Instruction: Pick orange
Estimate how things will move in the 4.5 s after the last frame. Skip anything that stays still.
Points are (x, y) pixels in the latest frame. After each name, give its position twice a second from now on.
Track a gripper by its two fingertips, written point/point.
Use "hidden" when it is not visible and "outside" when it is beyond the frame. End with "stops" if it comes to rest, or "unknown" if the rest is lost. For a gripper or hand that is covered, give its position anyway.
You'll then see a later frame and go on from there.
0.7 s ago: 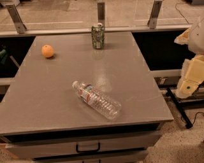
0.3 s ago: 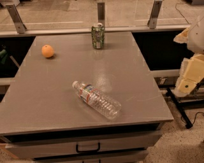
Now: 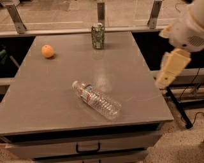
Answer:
robot gripper: (159, 86)/(160, 34) (114, 68)/(121, 24) (95, 61)/(103, 22) (81, 59)/(90, 27) (57, 54)/(65, 33) (43, 55)/(51, 37) (38, 57)/(45, 41) (36, 58)/(43, 44) (39, 56)/(45, 45) (42, 53)/(47, 44)

